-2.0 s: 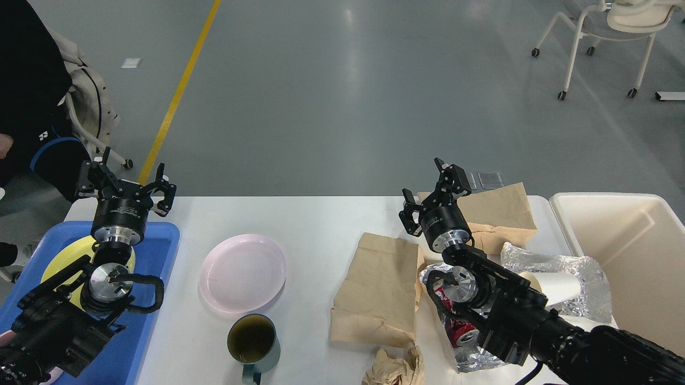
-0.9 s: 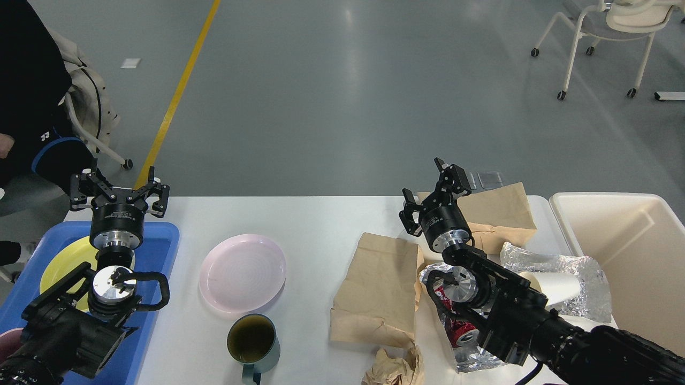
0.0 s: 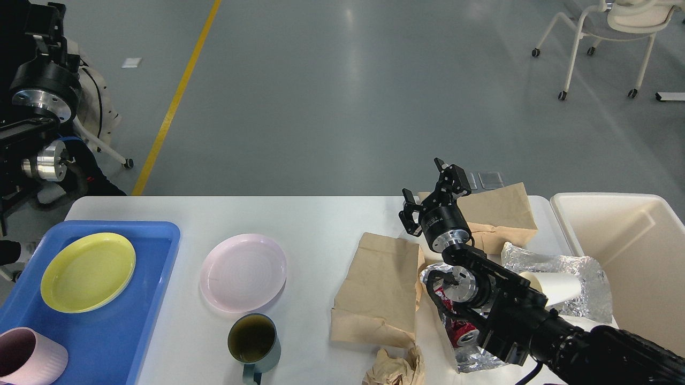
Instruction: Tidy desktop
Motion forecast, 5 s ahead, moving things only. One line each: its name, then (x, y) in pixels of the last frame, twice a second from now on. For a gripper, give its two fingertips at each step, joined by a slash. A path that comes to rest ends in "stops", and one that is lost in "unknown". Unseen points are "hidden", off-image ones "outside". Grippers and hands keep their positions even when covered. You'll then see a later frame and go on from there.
robot's left gripper: (53, 7)/(68, 54) (246, 24)/(212, 45) (271, 152)/(234, 172) (258, 225)/(217, 247) (252, 219)/(213, 243) (268, 267)/(228, 286) (256, 331)/(213, 346) (254, 331)/(213, 347) (252, 342)/(226, 354) (239, 351)/(239, 351) (236, 348)/(236, 348)

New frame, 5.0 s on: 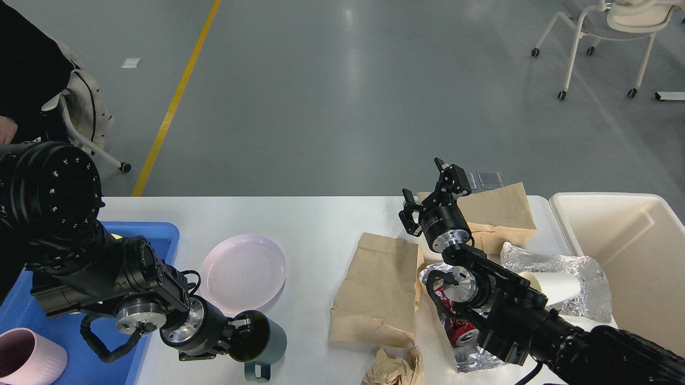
teal mug: (257, 341) (190, 273) (141, 257) (120, 331) (101, 339) (88, 346) (82, 355) (76, 363) stops
robot's left gripper: (237, 349)/(237, 349) (170, 290)/(170, 290) (118, 273)/(118, 273) (96, 348)/(96, 348) (55, 364)/(55, 364) (70, 364)/(64, 368) (82, 357)/outside (68, 374)/outside (71, 368)/outside (71, 365)/outside (50, 348)/outside

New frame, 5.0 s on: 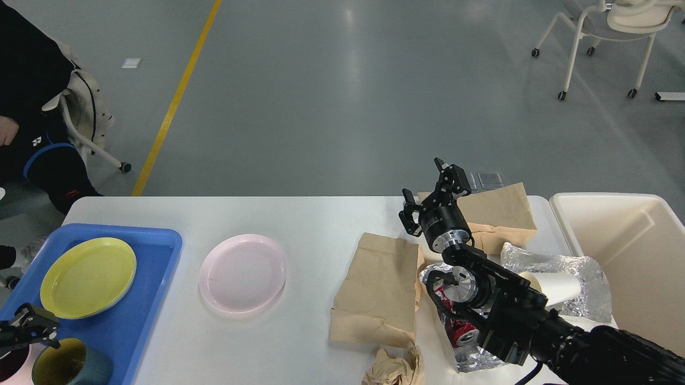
robot's left gripper: (49, 347)/outside (98, 211)/(40, 243) (160, 179)/(107, 204) (185, 251)/(137, 271) (207, 279)/(165, 303) (209, 287)/(169, 309) (210, 294)/(175, 317) (205, 295)/(179, 311) (200, 297)/(182, 308) (200, 298)/(190, 304) (196, 299)/(196, 299)

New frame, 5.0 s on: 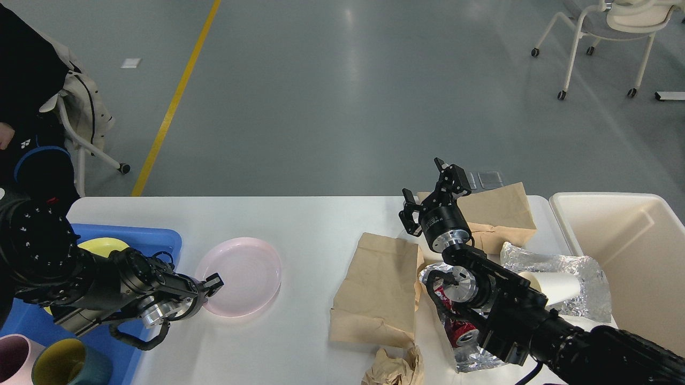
pink plate: (238, 278) (241, 275) (253, 270) (220, 236) (161, 175) (63, 242) (53, 264) (68, 275) (85, 277) stops
robot's left gripper: (196, 299)/(196, 299) (199, 294)/(199, 294) (211, 288)/(211, 288) (165, 253)/(165, 253) (108, 184)/(108, 184) (2, 269)/(2, 269) outside (19, 306)/(19, 306) (35, 295)/(18, 311) (37, 281)/outside (15, 214)/outside

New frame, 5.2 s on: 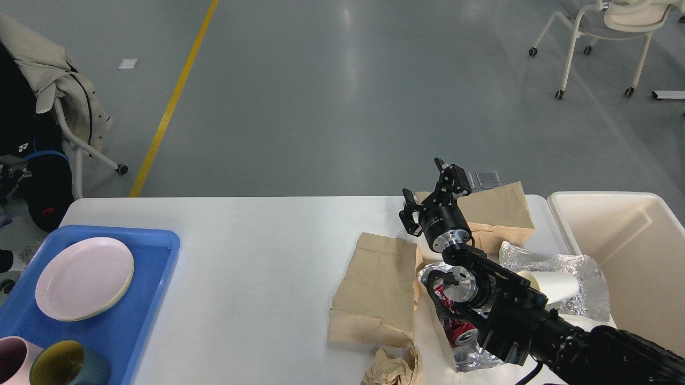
robot's left gripper: (18, 180)/outside (73, 119)/(60, 161) (124, 86)/(146, 128) (127, 113)/(164, 142) (105, 112)/(147, 138) (127, 125)/(167, 149) (109, 143)/(154, 160) stops
robot's right gripper: (436, 158)/(407, 186) (436, 158)/(407, 186) (436, 158)/(407, 186) (436, 158)/(407, 186) (436, 158)/(407, 186) (435, 158)/(407, 187) (435, 158)/(407, 187) (436, 159)/(407, 187) (437, 157)/(409, 186) (535, 74)/(493, 100) (504, 25)/(490, 67)

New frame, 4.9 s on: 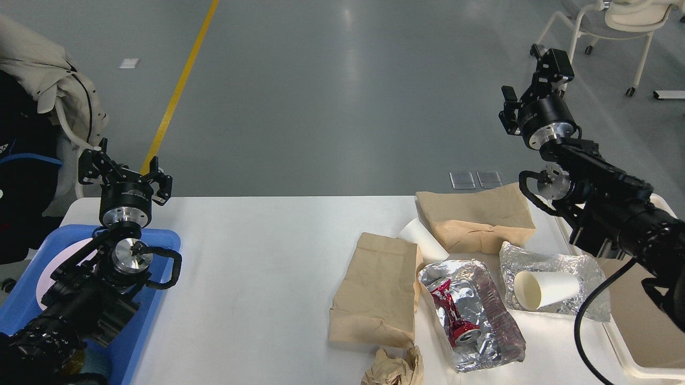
flat brown paper bag: (378, 292) (378, 292) (378, 292) (378, 292) (378, 292) (380, 295) (387, 300) (401, 286) (413, 258) (429, 228) (557, 228)
crushed red can: (456, 318) (456, 318) (456, 318) (456, 318) (456, 318) (456, 321) (458, 329) (468, 329) stops
silver foil pouch: (473, 315) (473, 315) (473, 315) (473, 315) (473, 315) (471, 318) (465, 326) (476, 329) (483, 333) stops
robot's right gripper: (531, 34)/(507, 75) (421, 93)/(436, 127) (433, 198)/(475, 206) (407, 222)/(451, 243) (412, 256)/(456, 271) (405, 291)/(437, 302) (414, 312)/(414, 312) (425, 288)/(425, 288) (437, 256)/(437, 256) (439, 212)/(439, 212) (562, 199)/(562, 199)

